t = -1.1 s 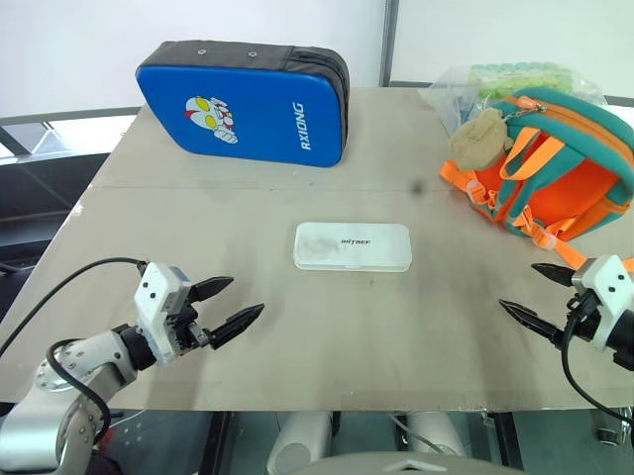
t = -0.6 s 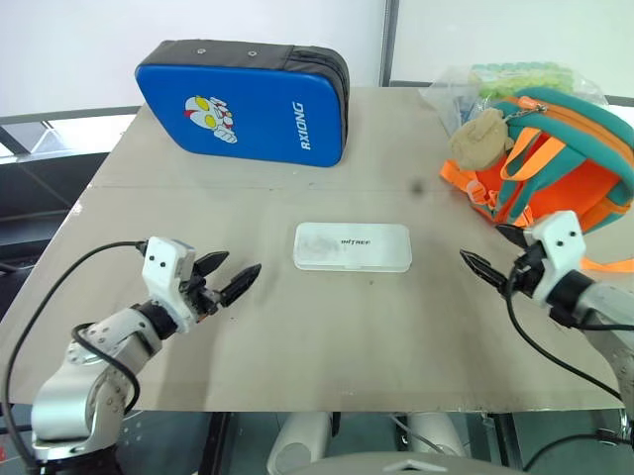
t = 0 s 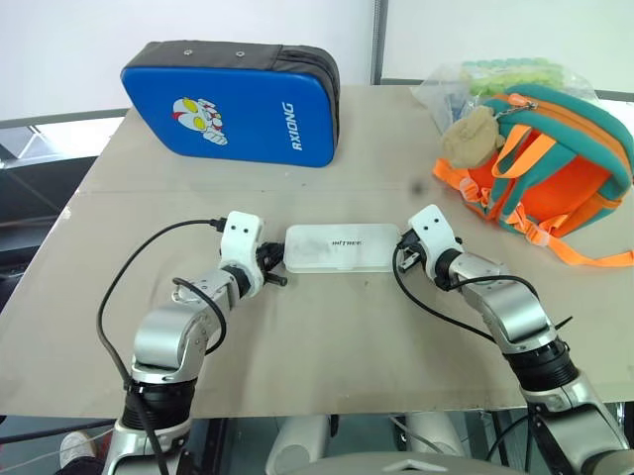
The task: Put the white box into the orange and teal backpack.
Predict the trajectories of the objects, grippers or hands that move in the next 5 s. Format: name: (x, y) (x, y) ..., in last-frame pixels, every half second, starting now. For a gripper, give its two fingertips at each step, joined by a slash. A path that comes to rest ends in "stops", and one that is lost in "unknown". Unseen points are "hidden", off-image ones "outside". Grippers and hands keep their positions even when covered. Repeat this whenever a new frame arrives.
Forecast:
white plastic box: (343, 248) (334, 259) (325, 271) (316, 284) (321, 257) (324, 224) (311, 183) (280, 153) (296, 161) (339, 178) (371, 187)
orange and teal backpack: (547, 163) (545, 164) (546, 164) (547, 164) (543, 160) (539, 155) (519, 156) (469, 183) (454, 202) stops
beige plush keychain: (471, 139) (468, 138) (469, 139) (470, 140) (468, 133) (465, 124) (442, 125) (396, 176) (395, 213) (395, 217) (382, 221)
left gripper: (295, 247)/(300, 259) (297, 257)/(299, 267) (301, 266)/(299, 276) (306, 274)/(300, 284) (312, 254)/(306, 262) (315, 223)/(310, 230) (304, 184)/(301, 193) (273, 164)/(270, 172) (284, 177)/(279, 181) (318, 196)/(312, 196) (363, 208)/(357, 207)
right gripper: (388, 261)/(387, 246) (381, 265)/(381, 250) (372, 270)/(372, 254) (363, 274)/(364, 258) (401, 239)/(405, 224) (445, 197)/(453, 184) (454, 165)/(466, 158) (417, 201)/(427, 201) (434, 232)/(443, 230) (433, 229)/(442, 227) (423, 230)/(433, 228)

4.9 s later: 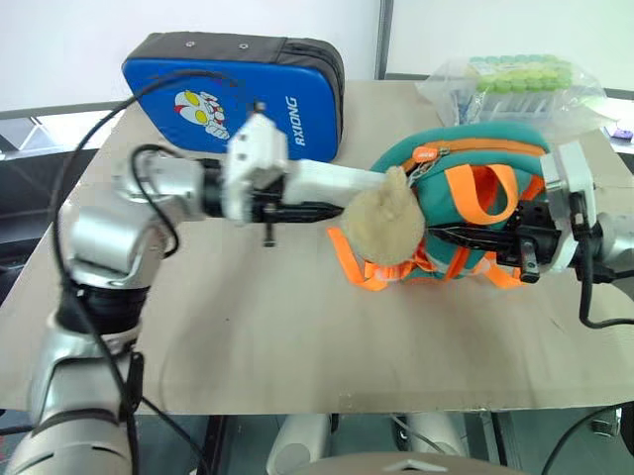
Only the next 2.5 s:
orange and teal backpack: (457, 202) (448, 207) (437, 196) (440, 194) (425, 176) (428, 172)
beige plush keychain: (384, 221) (371, 222) (371, 192) (379, 179) (299, 217) (309, 216)
left gripper: (345, 210)/(339, 209) (435, 203)/(431, 200) (327, 198)/(324, 185) (403, 192)/(396, 195) (311, 227)/(305, 233) (322, 225)/(318, 234)
right gripper: (426, 231)/(436, 229) (412, 227)/(421, 226) (409, 209)/(419, 209) (411, 211)/(421, 210) (466, 139)/(473, 139) (473, 157)/(481, 147)

